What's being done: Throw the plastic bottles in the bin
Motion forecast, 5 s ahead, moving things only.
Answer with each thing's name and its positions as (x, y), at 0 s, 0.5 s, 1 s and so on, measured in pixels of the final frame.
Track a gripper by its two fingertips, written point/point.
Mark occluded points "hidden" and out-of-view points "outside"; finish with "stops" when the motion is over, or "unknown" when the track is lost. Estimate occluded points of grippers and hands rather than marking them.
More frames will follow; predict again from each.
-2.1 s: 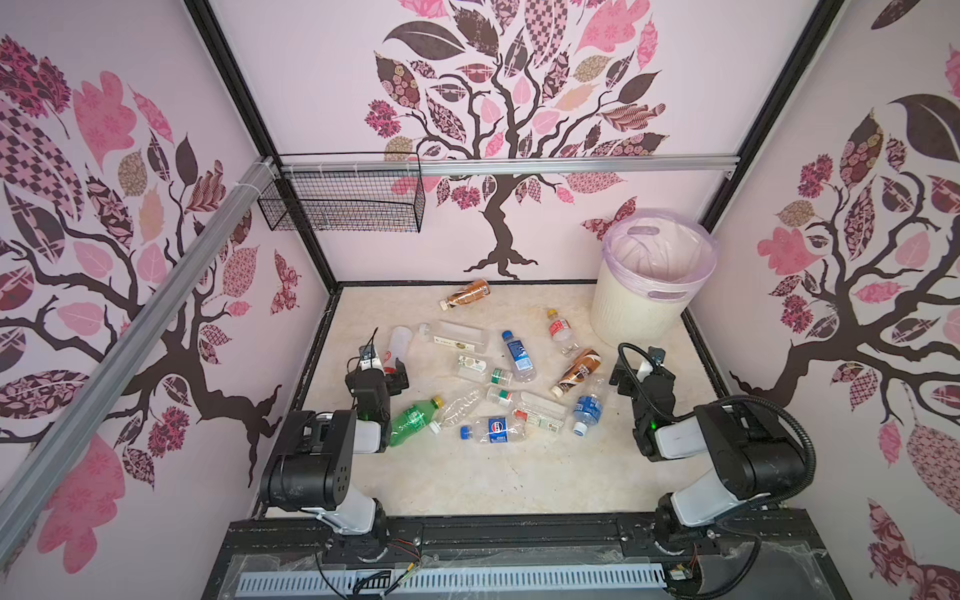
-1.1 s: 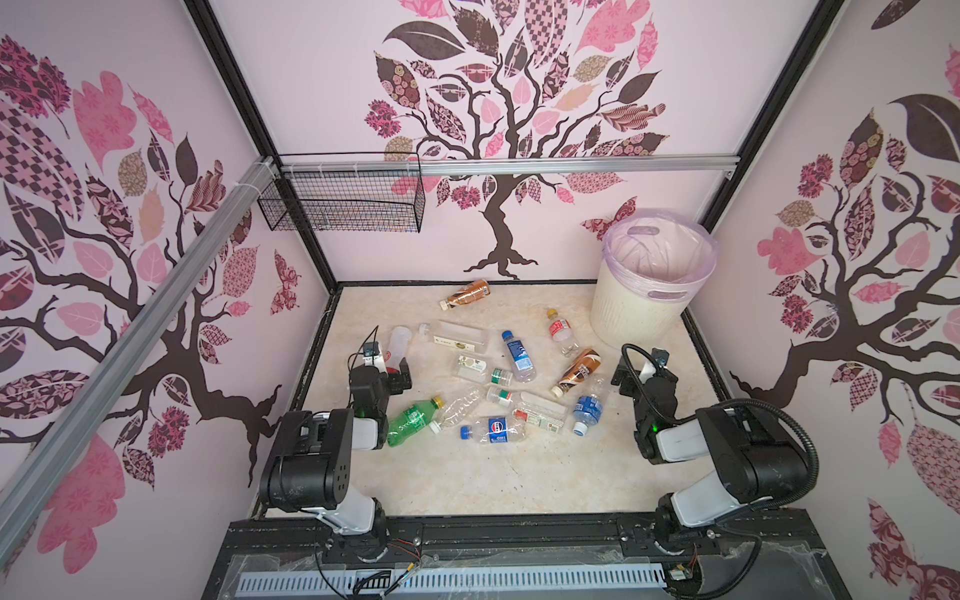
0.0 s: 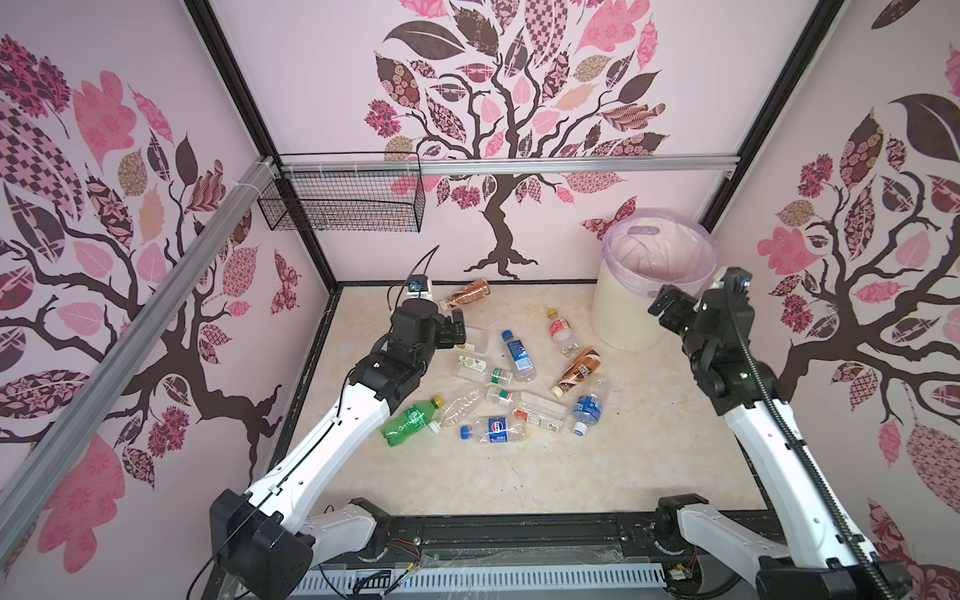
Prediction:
cream bin with purple liner: (650, 280) (650, 280) (650, 280) (650, 280) (647, 281) (630, 285) (605, 291) (595, 295) stops
red-label bottle with yellow cap: (561, 333) (561, 333) (561, 333) (561, 333) (561, 333) (558, 334) (545, 339) (534, 343) (534, 342) (534, 342) hidden
robot's left gripper: (417, 313)/(459, 312) (440, 300)/(483, 304) (481, 307)/(522, 320) (483, 306)/(524, 319) (481, 303)/(524, 317) (482, 302)/(524, 316) (481, 302)/(523, 316) (475, 304)/(518, 315) (455, 312)/(497, 315) (438, 328)/(479, 329) (400, 333)/(436, 319)
robot's right gripper: (663, 287)/(703, 309) (674, 264)/(709, 290) (670, 274)/(700, 298) (672, 277)/(697, 293) (676, 278)/(695, 287) (669, 275)/(686, 282) (644, 277)/(657, 281) (633, 280)/(652, 284) (631, 263)/(668, 274) (613, 242)/(654, 248) (520, 293)/(561, 274)

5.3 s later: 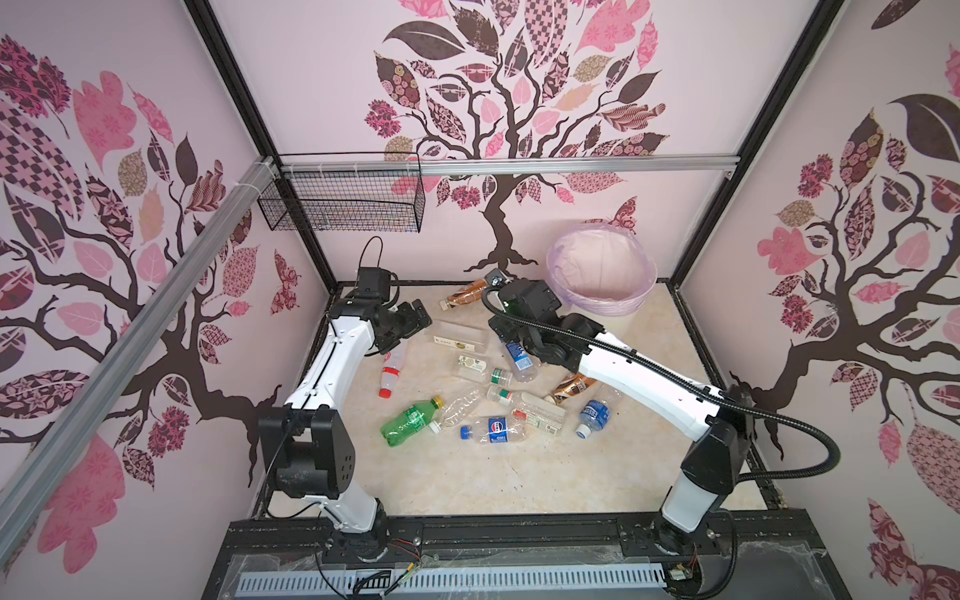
clear bottle with red cap: (394, 360) (394, 360) (394, 360) (394, 360) (395, 359) (401, 339) (432, 300) (474, 282) (477, 270) stops
robot's left gripper: (399, 340)/(430, 320) (413, 336)/(443, 320) (392, 341)/(424, 325) (381, 354)/(414, 347) (382, 360)/(404, 355) (391, 354)/(405, 350) (426, 295)/(439, 288) (468, 281)/(480, 274) (470, 269)/(481, 261) (474, 271)/(486, 262) (470, 275)/(490, 261)
robot's right gripper: (502, 312)/(535, 286) (493, 313)/(527, 288) (492, 330)/(523, 304) (486, 331)/(519, 307) (489, 332)/(524, 310) (493, 329)/(528, 312) (485, 319)/(518, 310) (481, 319)/(511, 309) (475, 301)/(497, 296) (477, 303)/(488, 300) (479, 305)/(489, 303)

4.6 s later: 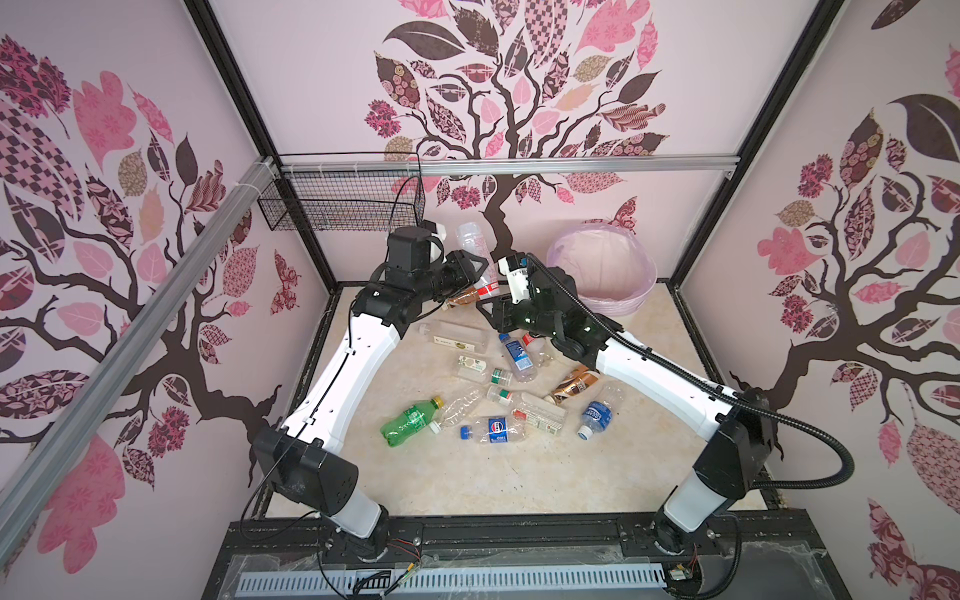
clear bottle with red cap: (480, 268) (486, 271) (581, 182) (626, 171) hidden hidden hidden hidden hidden hidden hidden
robot's left gripper: (474, 272)/(486, 263) (466, 279)/(492, 261) (434, 261)/(463, 240) (436, 253)/(468, 236) (439, 260)/(471, 242) (442, 276)/(475, 260) (422, 340)/(461, 329) (386, 402)/(427, 394) (389, 415)/(428, 409) (392, 419)/(427, 415) (399, 421)/(424, 417)
robot's right gripper: (478, 303)/(488, 301) (482, 304)/(491, 302) (534, 256)/(546, 254) (671, 168)/(690, 170) (599, 235)/(645, 234) (603, 226)/(651, 226) (530, 294)/(571, 280) (519, 350)/(554, 331) (517, 354)/(552, 337) stops

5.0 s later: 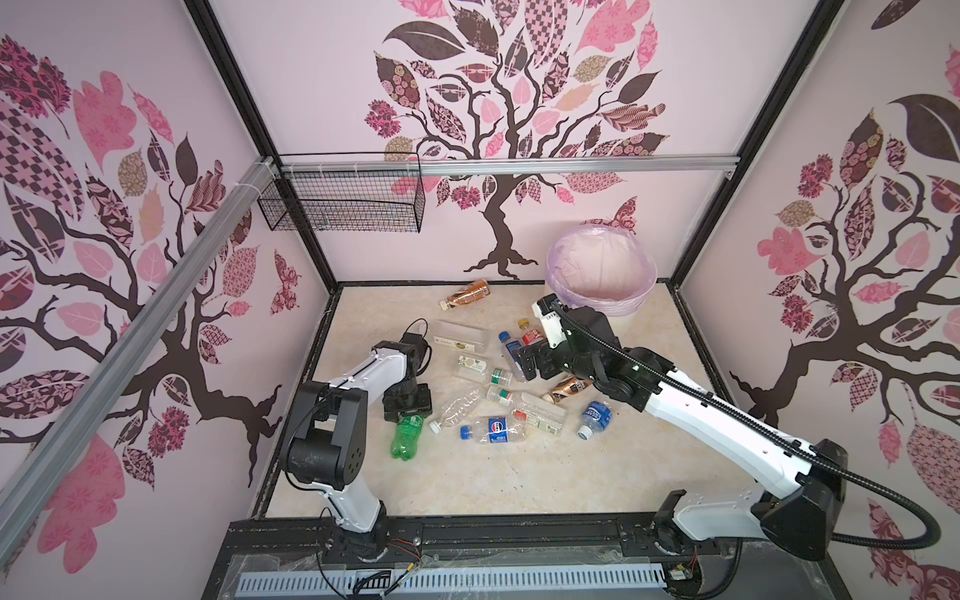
green bottle with yellow cap: (408, 429) (414, 421) (433, 365) (455, 306) (479, 292) (486, 290) (486, 289) (488, 293) (508, 284) (540, 265) hidden
robot's left gripper: (399, 421)/(424, 417) (406, 415)/(428, 411) (423, 360)/(443, 354) (446, 295)/(467, 286) (471, 285)/(490, 274) (475, 279)/(493, 267) (476, 285)/(494, 273) (476, 286)/(496, 273) (462, 286)/(492, 265) (475, 276)/(508, 261) (480, 280)/(513, 270)
robot's right gripper: (513, 352)/(547, 336) (512, 352)/(547, 337) (510, 353)/(544, 339) (497, 345)/(528, 337) (481, 324)/(512, 318) (475, 320)/(500, 315) (473, 317)/(498, 311) (476, 316)/(495, 311) (485, 318)/(504, 314) (562, 224)/(588, 223) (612, 207)/(654, 207)

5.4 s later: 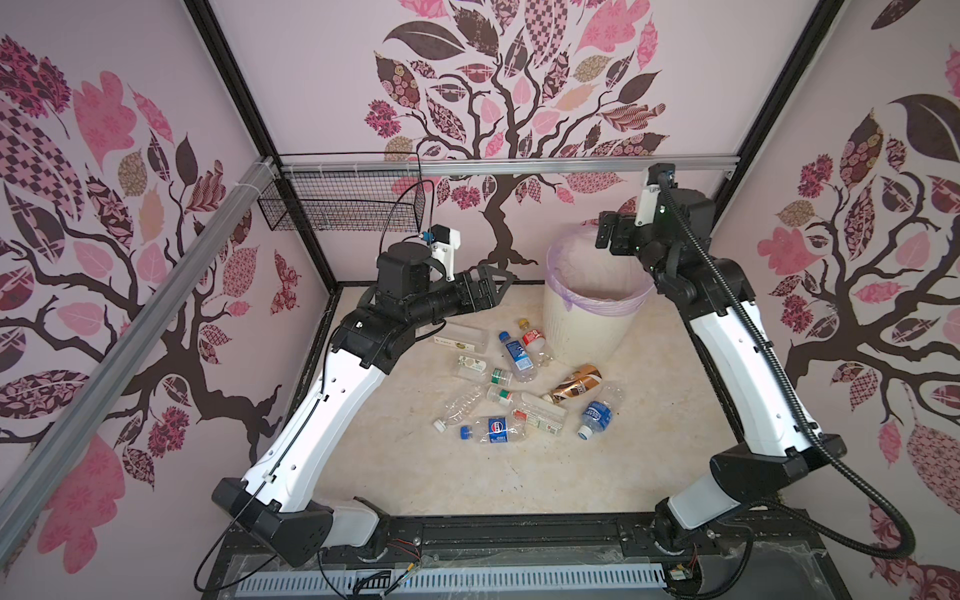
clear unlabelled bottle with white cap: (461, 406) (461, 406) (461, 406) (461, 406) (461, 406) (461, 404) (462, 400) (462, 396) (465, 377) (480, 349) (485, 346)
robot's left gripper: (479, 286)/(512, 277) (466, 323)/(502, 317) (440, 390)/(478, 386) (428, 406)/(464, 399) (434, 414)/(470, 408) (440, 421)/(468, 415) (446, 419)/(468, 415) (448, 415)/(467, 412) (449, 398)/(468, 395) (473, 363)/(491, 361) (477, 355)/(495, 354)
robot's right gripper: (600, 215)/(648, 216) (564, 243)/(608, 239) (524, 327)/(561, 311) (516, 366)/(550, 348) (512, 376)/(545, 357) (508, 385)/(539, 367) (504, 383)/(535, 365) (503, 383)/(534, 368) (503, 366)/(535, 358) (499, 319)/(527, 317) (485, 319)/(509, 318)

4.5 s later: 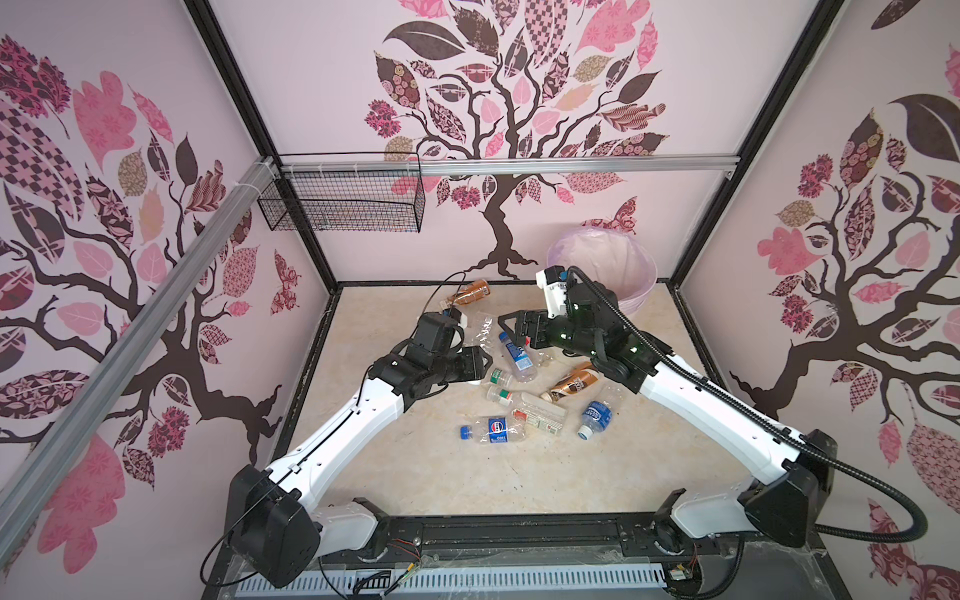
clear unlabelled bottle with white cap: (480, 349) (485, 346) (490, 343) (500, 340) (515, 332) (577, 250) (614, 264) (618, 354) (615, 389) (628, 399) (636, 399)
robot's left gripper: (473, 363)/(491, 361) (477, 355)/(495, 354) (484, 357)/(502, 356) (484, 357)/(506, 357) (474, 357)/(506, 357) (483, 308)/(520, 314) (529, 277)/(568, 296) (520, 288)/(560, 304) (516, 307)/(555, 320) (517, 314)/(555, 325) (516, 322)/(554, 333)
robot's right gripper: (499, 319)/(527, 317) (485, 319)/(509, 318) (481, 319)/(500, 319) (483, 317)/(496, 318) (496, 310)/(509, 311) (567, 213)/(586, 214) (657, 156)/(690, 159) (583, 221)/(629, 219) (583, 237)/(628, 236) (582, 247)/(626, 248) (590, 278)/(633, 283)

